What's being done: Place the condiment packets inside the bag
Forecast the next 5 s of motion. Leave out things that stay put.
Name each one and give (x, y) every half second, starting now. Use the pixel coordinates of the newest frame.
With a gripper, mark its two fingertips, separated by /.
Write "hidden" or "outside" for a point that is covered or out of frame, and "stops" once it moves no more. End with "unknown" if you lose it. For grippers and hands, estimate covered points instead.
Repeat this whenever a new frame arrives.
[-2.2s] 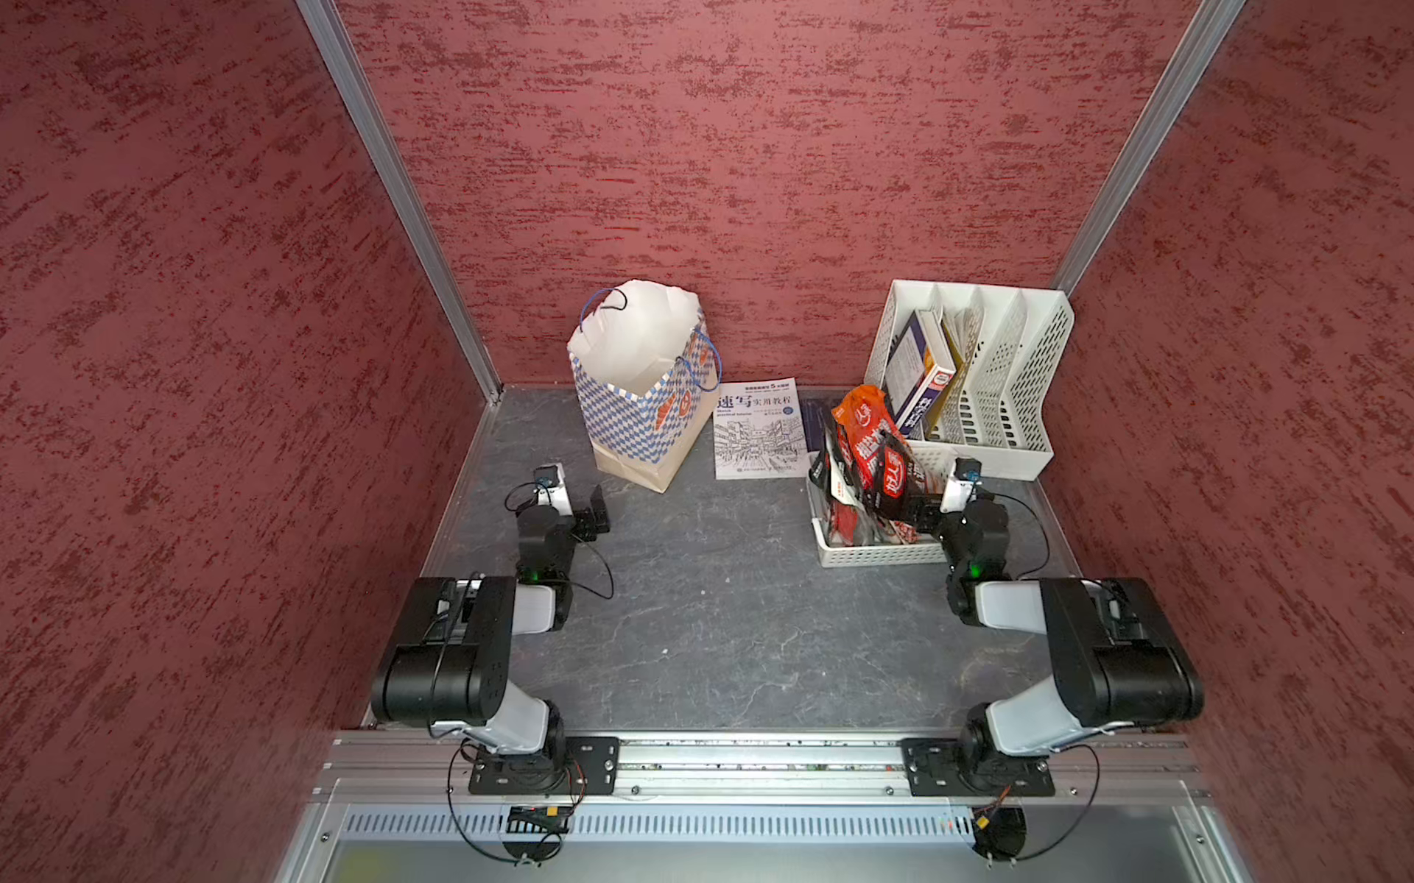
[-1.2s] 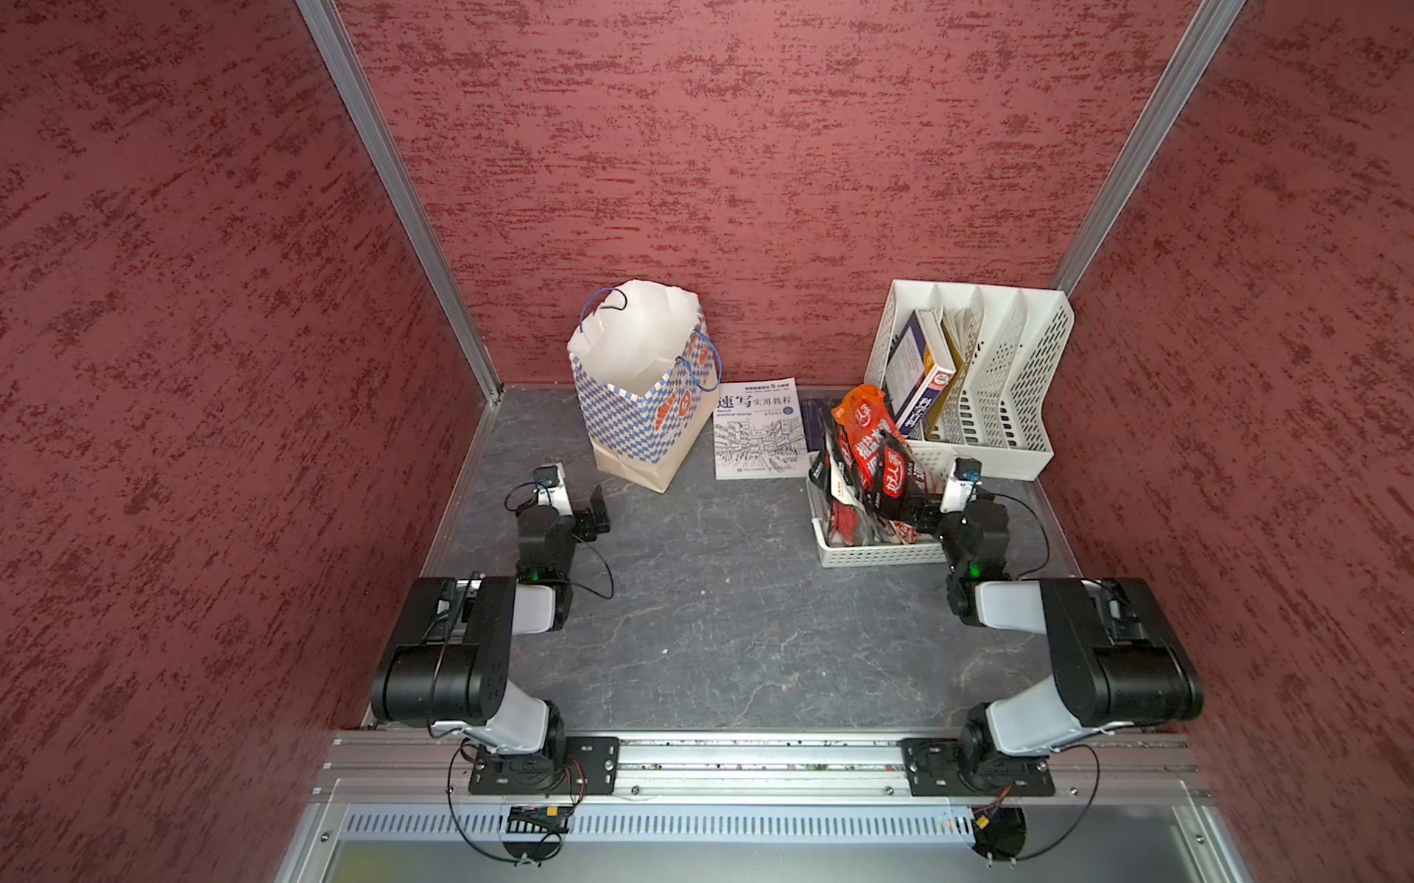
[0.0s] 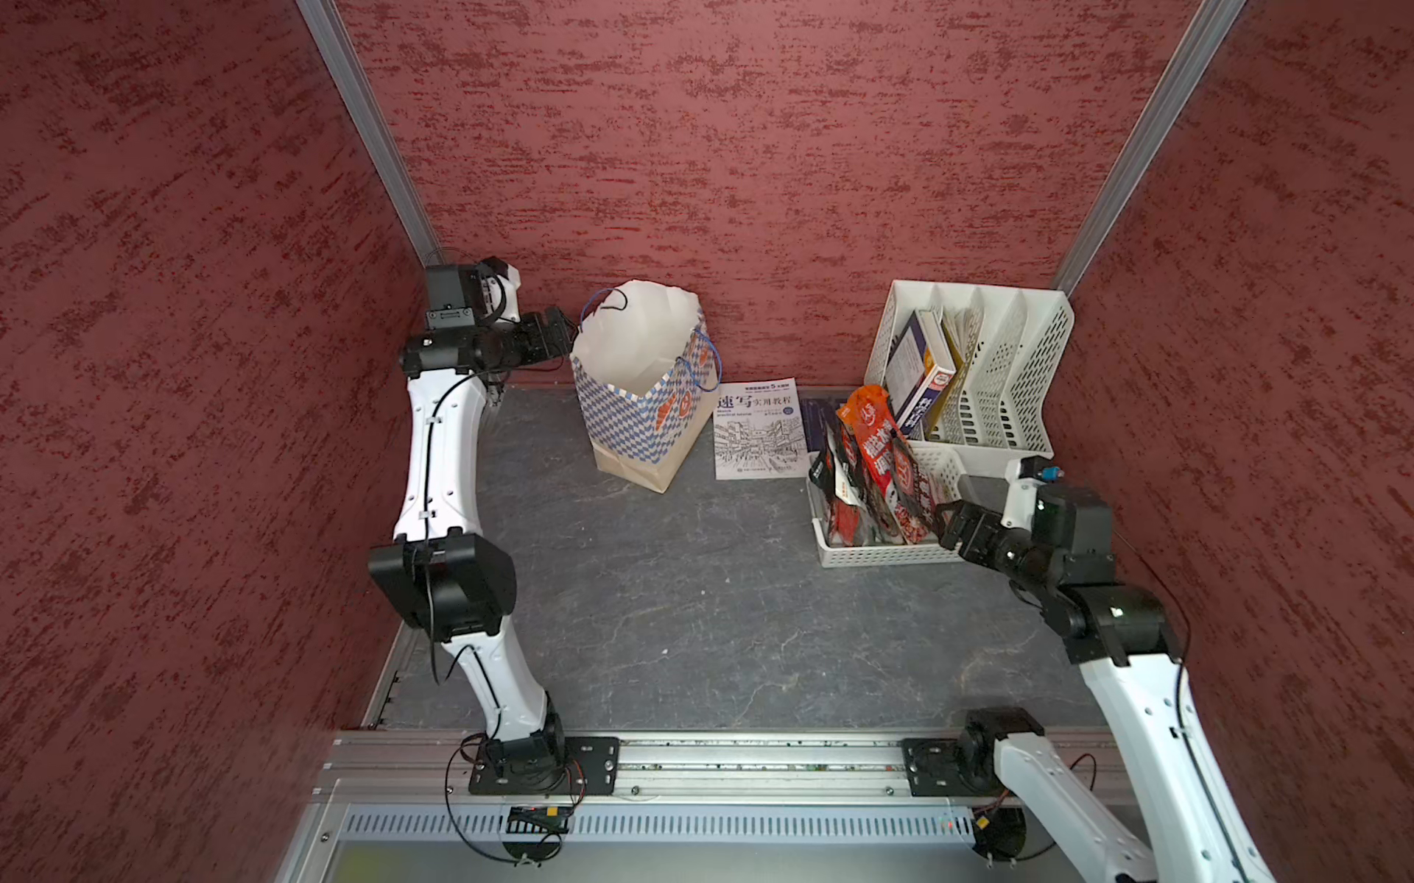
blue checkered paper bag: (645, 384) (645, 384) (645, 384) (637, 430) (627, 487) (650, 514) (686, 521) (683, 528) (685, 529) (690, 533) (692, 541)
robot's left gripper: (528, 341)/(576, 329) (567, 357)/(603, 353) (575, 355)/(576, 355) (582, 395)/(583, 395) (605, 535)/(606, 534) (622, 505)/(622, 505) (623, 553)/(623, 553) (606, 556)/(636, 540) (600, 510)/(646, 504) (610, 494)/(633, 492) (615, 495)/(616, 495)
robot's right gripper: (935, 510)/(985, 526) (946, 537)/(989, 553) (944, 542)/(985, 559) (944, 538)/(983, 554) (937, 538)/(973, 553) (853, 545)/(886, 551) (741, 475)/(783, 477) (743, 492)/(759, 492) (743, 495)/(748, 495) (747, 493)/(762, 492) (792, 481)/(845, 473)

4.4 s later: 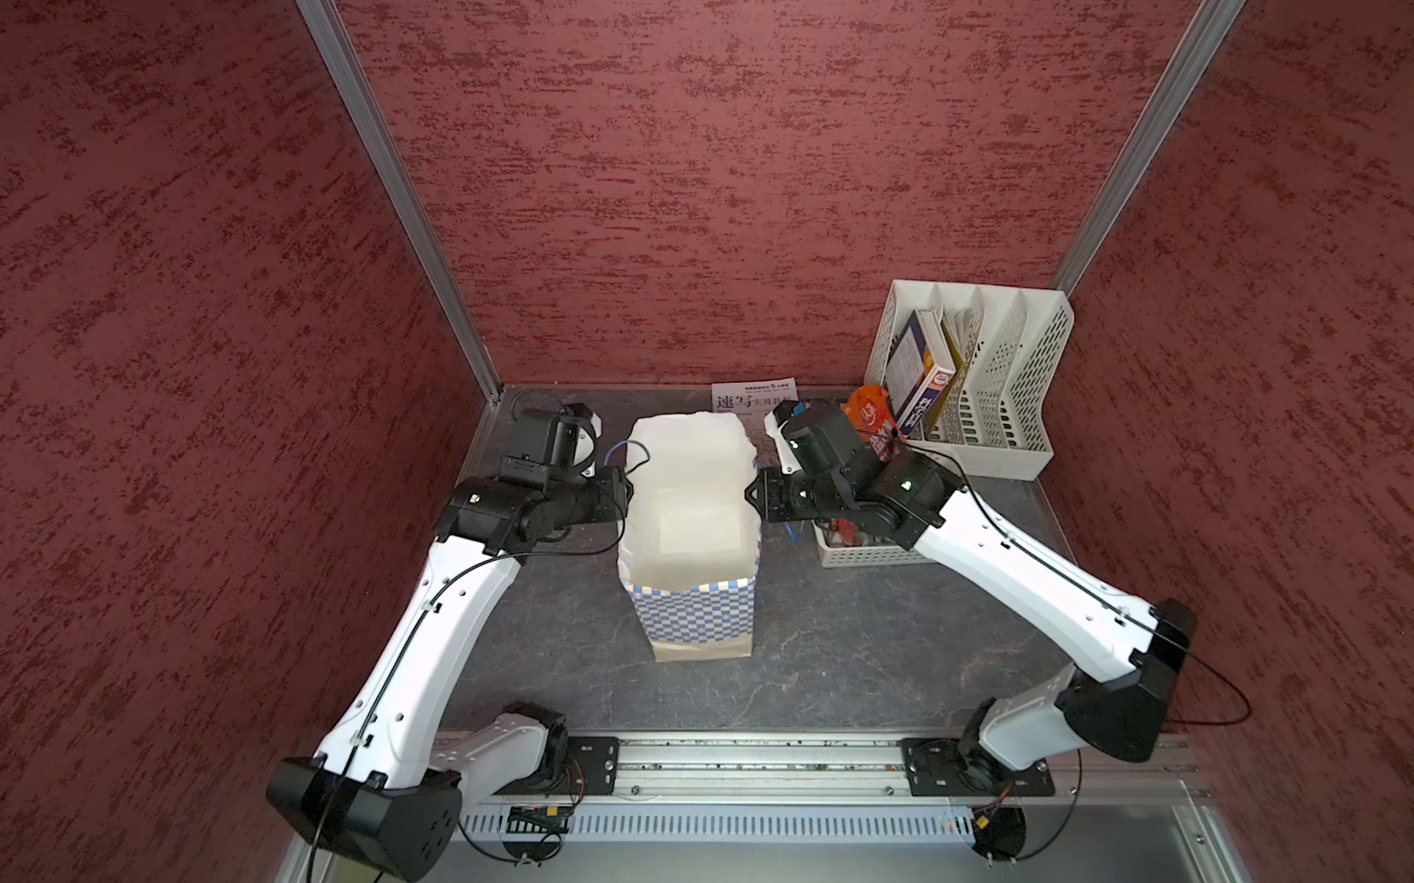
black and red condiment packet: hidden hidden (912, 490) (913, 490) (914, 490) (920, 486) (929, 474) (926, 448) (881, 435) (804, 446) (729, 475)
robot's left gripper: (600, 493)/(631, 490) (623, 497)/(624, 496) (629, 504)/(629, 504) (633, 508)/(634, 508) stops
robot's right gripper: (747, 494)/(759, 493) (766, 488)/(807, 482) (893, 486)/(956, 489) (878, 481)/(922, 478) (912, 478)/(940, 476) (925, 477)/(926, 477) (935, 458)/(936, 458) (950, 431)/(951, 431) (922, 387)/(923, 386) (792, 399)/(792, 397) (724, 454)/(724, 452)

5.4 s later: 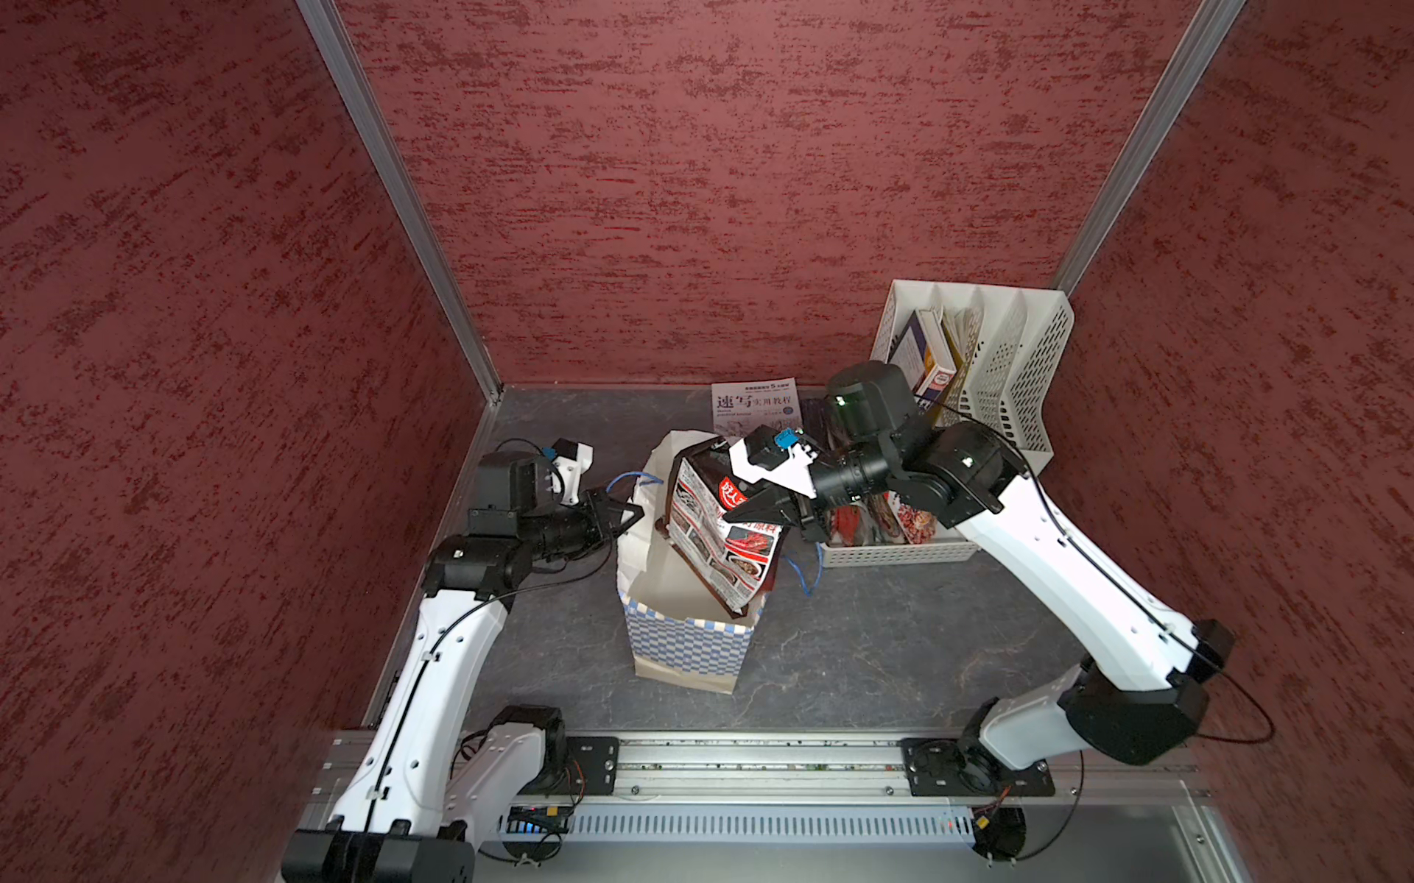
black and red condiment packet: (720, 525) (705, 574) (705, 597) stops
orange condiment packet: (895, 466) (895, 466) (895, 466) (895, 466) (895, 466) (895, 466) (895, 466) (903, 461) (912, 456) (917, 450) (911, 405)
robot's right gripper: (726, 518)/(726, 516) (704, 574)/(703, 572) (700, 605)/(700, 604) (710, 619)/(708, 614) (709, 611)/(701, 564) (877, 443)/(937, 428) (876, 478)/(925, 470) (889, 464)/(924, 459) (901, 475)/(940, 470) (931, 471)/(935, 470) (928, 438)/(934, 436)

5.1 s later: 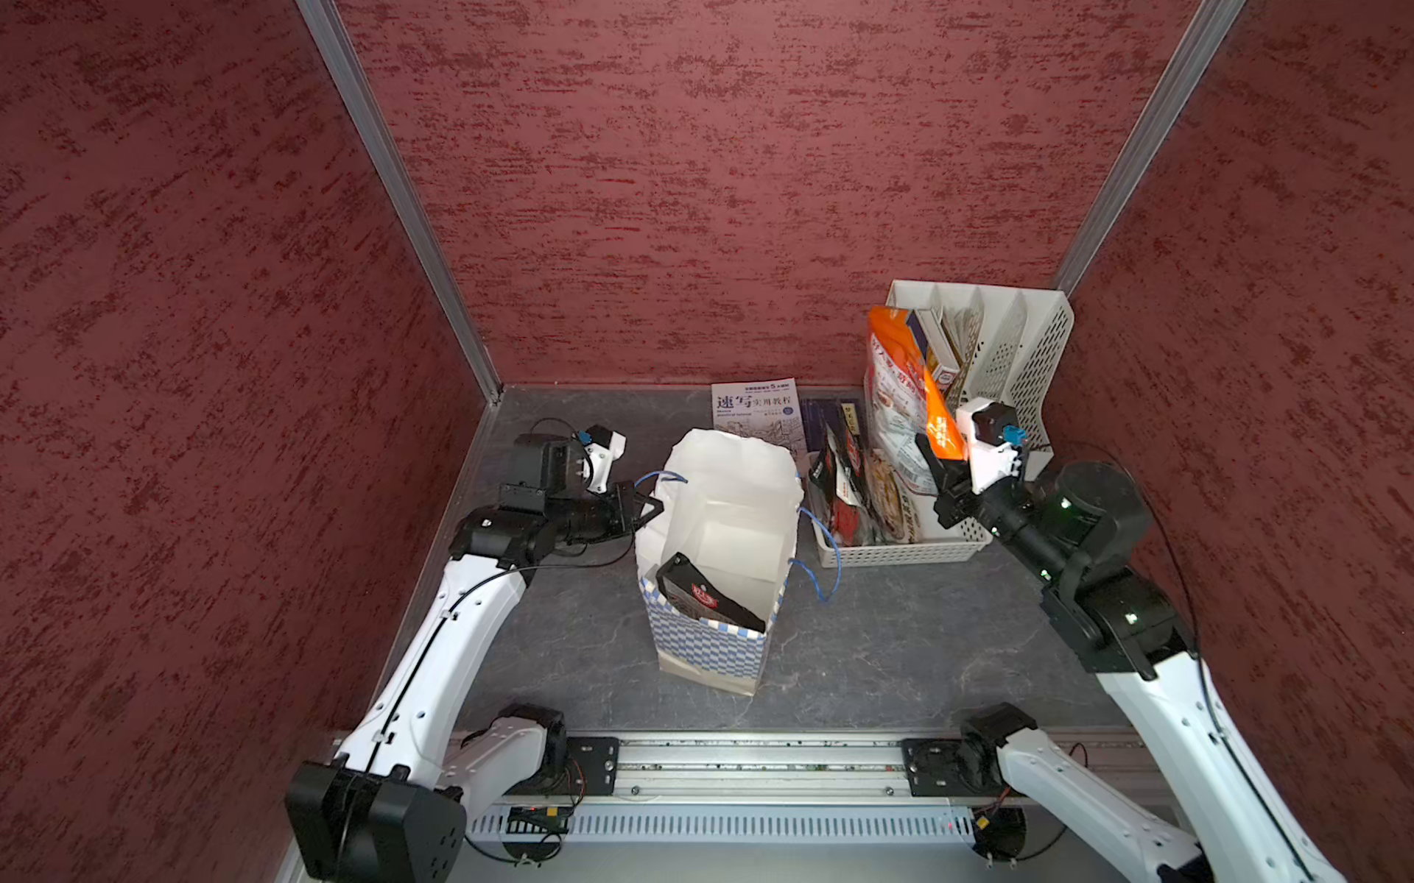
orange condiment packet: (910, 400) (747, 435) (736, 479) (725, 518) (716, 539) (731, 529) (764, 504) (738, 521) (716, 537) stops
robot's right gripper: (914, 437)/(919, 434) (755, 467)/(758, 462) (760, 521)/(761, 516) (738, 541)/(739, 537) (739, 567)/(743, 541) (744, 533)/(744, 529) (781, 514)/(782, 509) (747, 541)/(748, 535) (742, 557)/(747, 543) (729, 579)/(746, 525) (738, 573)/(763, 511)

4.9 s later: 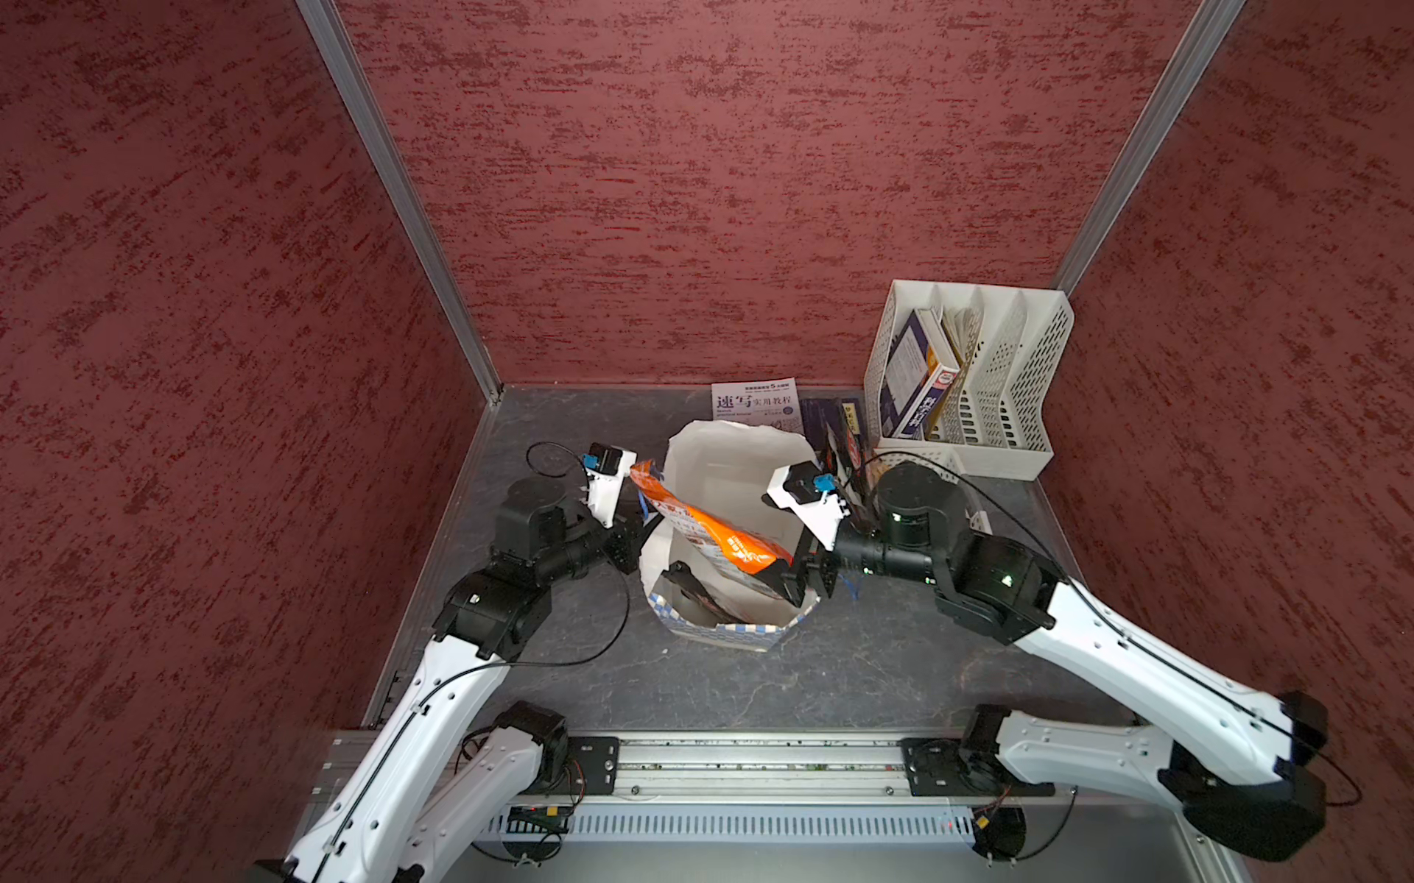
black and red condiment packet: (703, 600) (700, 600) hidden (711, 603) (715, 584) (722, 572) hidden hidden hidden hidden hidden
orange condiment packet: (711, 532) (714, 563) (716, 581) (716, 572) (736, 516) (737, 511) (746, 535) (752, 551) (752, 531) stops
robot's left gripper: (666, 509)/(666, 509) (666, 506)/(667, 506) (667, 509)/(667, 509) (666, 510)/(667, 511) (634, 497)/(678, 518) (621, 501)/(670, 544) (688, 466)/(707, 538) (709, 526)/(709, 527) (711, 517)/(711, 518) stops
robot's right gripper: (738, 563)/(763, 503) (735, 620)/(745, 561) (759, 622)/(763, 590) (754, 593)/(763, 549) (763, 530)/(764, 523) (762, 521)/(764, 514) (765, 553)/(765, 537) (775, 591)/(775, 515) (778, 584)/(771, 521) (774, 584)/(763, 529) (781, 600)/(769, 532)

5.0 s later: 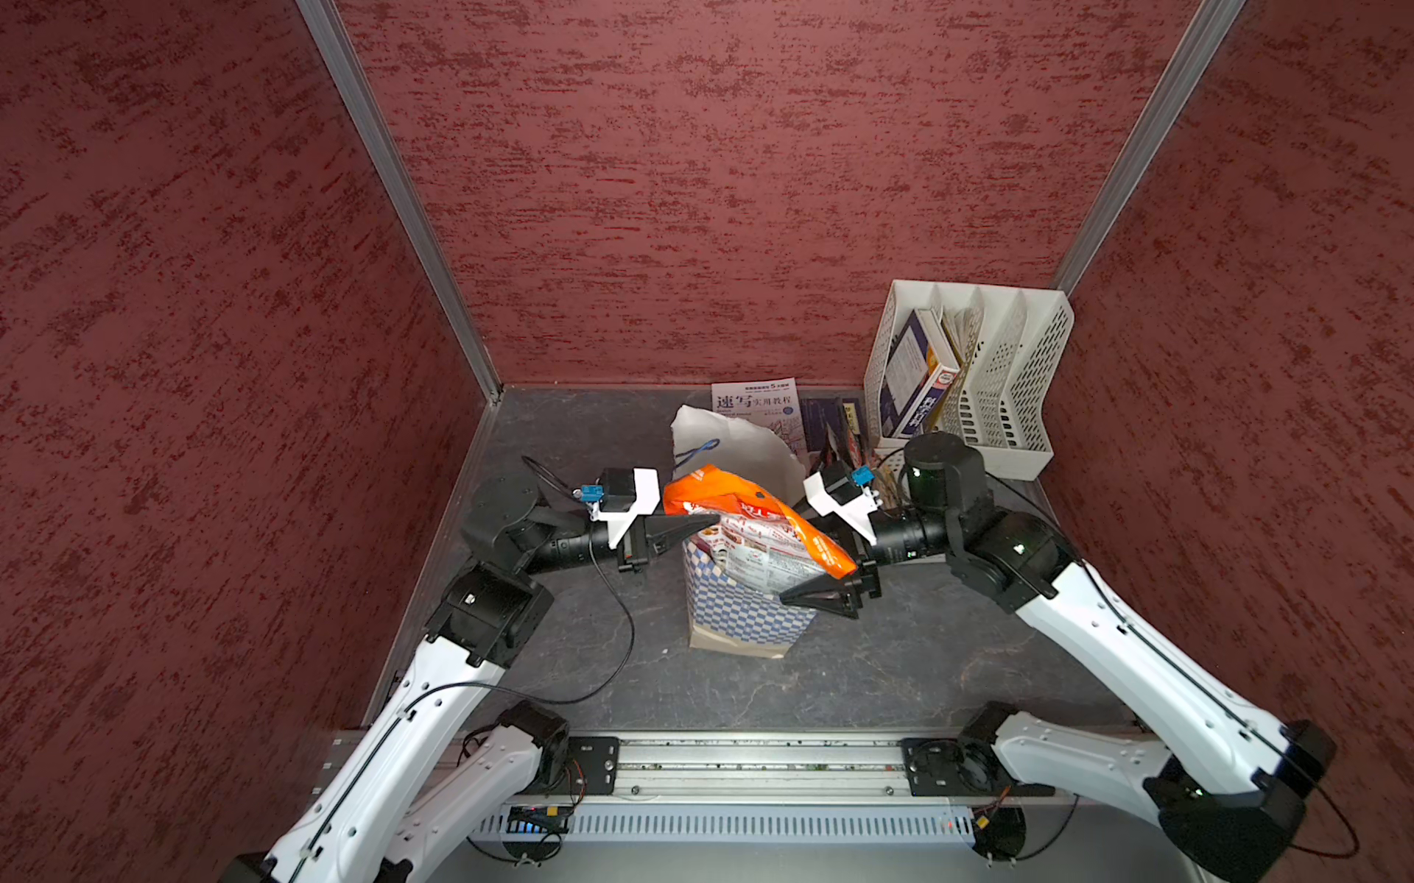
blue checkered paper bag: (747, 530) (750, 532) (754, 534) (756, 536) (760, 537) (754, 539) (740, 534) (713, 516) (723, 506) stops
orange condiment packet: (758, 532) (760, 530) (763, 527) (769, 521) (775, 524) (769, 512) (734, 480) (664, 413) (703, 437) (733, 465) (731, 468)
robot's left gripper: (713, 509)/(713, 511) (714, 509)/(714, 510) (717, 502)/(717, 503) (722, 488)/(722, 489) (720, 485)/(721, 486) (702, 464)/(703, 464) (695, 458)/(695, 458) (622, 419)/(623, 419) (667, 441)/(667, 441) (682, 462)/(683, 463) (681, 465)/(681, 466)
robot's right gripper: (782, 599)/(771, 532) (790, 599)/(789, 533) (788, 597)/(776, 533) (794, 594)/(794, 534) (801, 594)/(805, 531) (784, 540)/(798, 490) (781, 519)/(782, 514) (819, 606)/(800, 522) (801, 514)/(822, 444) (771, 483)/(771, 429) (797, 463)/(806, 411)

